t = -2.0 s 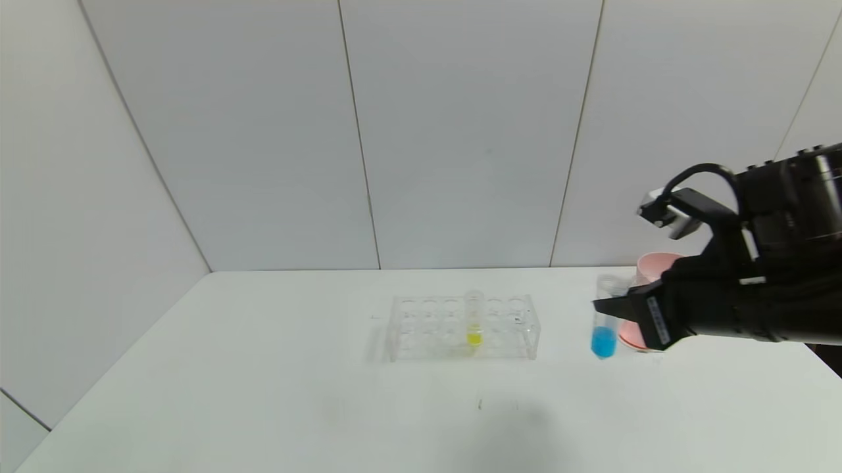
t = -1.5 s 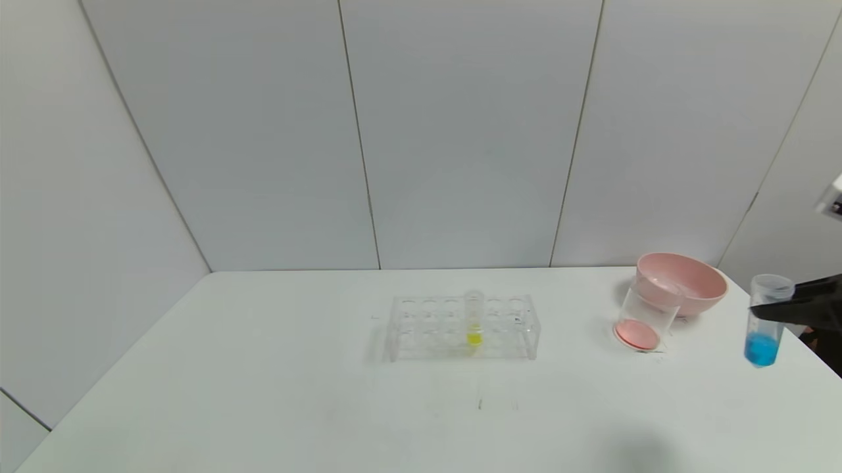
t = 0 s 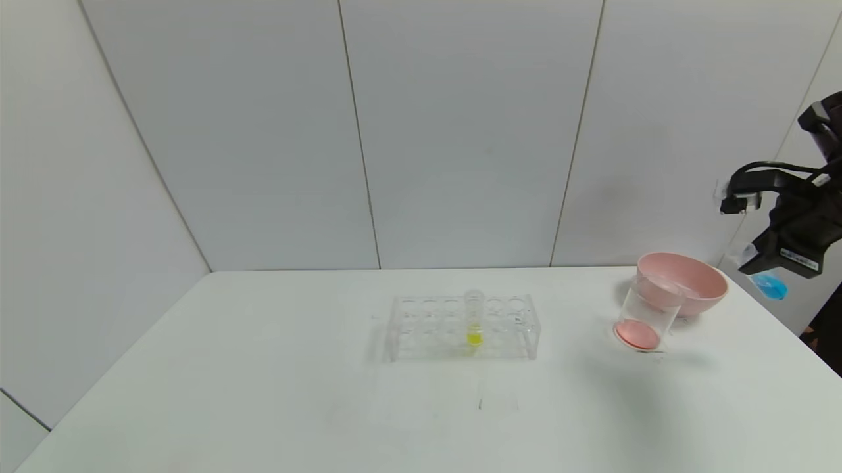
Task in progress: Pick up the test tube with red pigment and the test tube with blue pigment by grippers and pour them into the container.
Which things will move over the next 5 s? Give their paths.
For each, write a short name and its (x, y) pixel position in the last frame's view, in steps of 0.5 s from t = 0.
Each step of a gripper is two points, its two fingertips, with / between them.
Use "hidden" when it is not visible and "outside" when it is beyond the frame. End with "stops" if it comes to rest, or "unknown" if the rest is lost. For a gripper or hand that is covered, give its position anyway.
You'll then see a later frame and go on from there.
test tube with blue pigment: (759, 272) (742, 272) (726, 267) (715, 268) (711, 269) (715, 268) (718, 267) (720, 265) (730, 251) (739, 238) (744, 230)
robot's right gripper: (747, 269)/(750, 256) (730, 271)/(732, 257) (715, 269)/(715, 255) (700, 271)/(699, 257) (696, 275)/(694, 260) (701, 272)/(698, 257) (702, 273)/(699, 258) (704, 273)/(700, 258) (717, 266)/(711, 251) (728, 251)/(720, 235) (727, 242)/(718, 226)

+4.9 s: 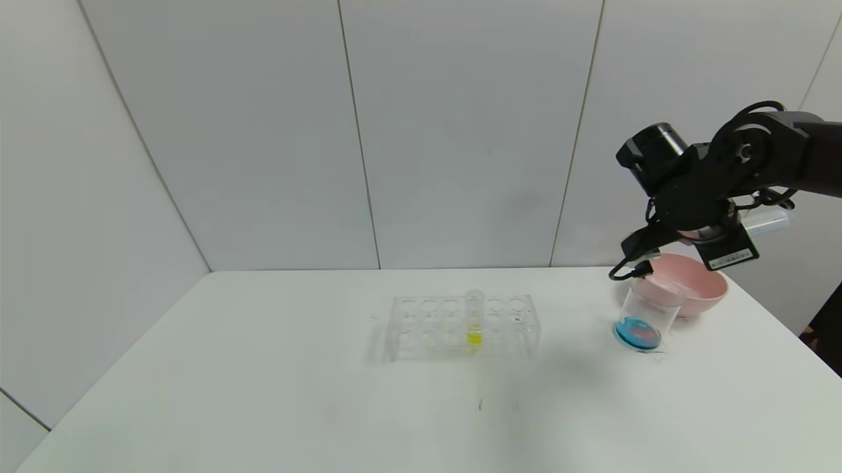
test tube with blue pigment: (746, 227) (740, 237) (723, 261) (732, 245) (744, 236) (737, 239) (710, 253) (699, 258) (686, 266) (670, 280) (665, 281)
robot's right gripper: (728, 242)/(719, 226) (727, 243)/(721, 227) (695, 264)/(704, 251) (728, 240)/(746, 236) (744, 209)/(763, 209) (741, 222)/(760, 223) (713, 243)/(729, 245) (701, 249)/(717, 250) (693, 245)/(729, 248) (684, 234)/(737, 241) (640, 232)/(702, 234)

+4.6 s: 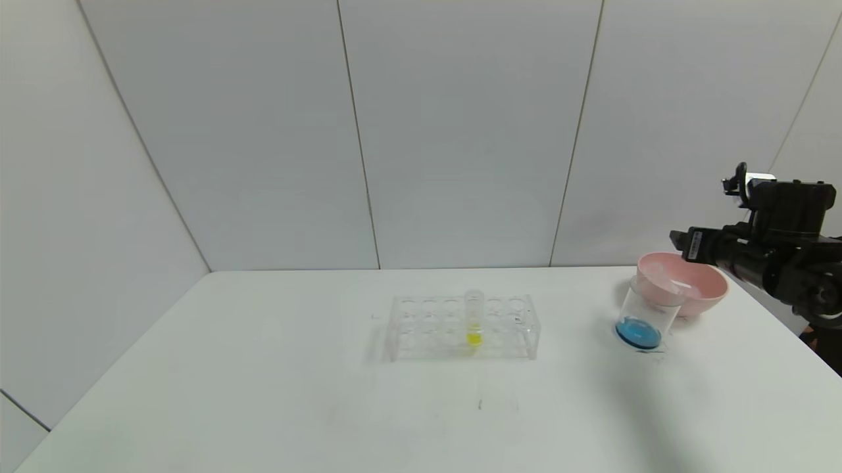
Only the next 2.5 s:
robot's right gripper: (675, 234)/(730, 240) (642, 229)/(707, 231) (719, 216)/(801, 219) outside outside outside

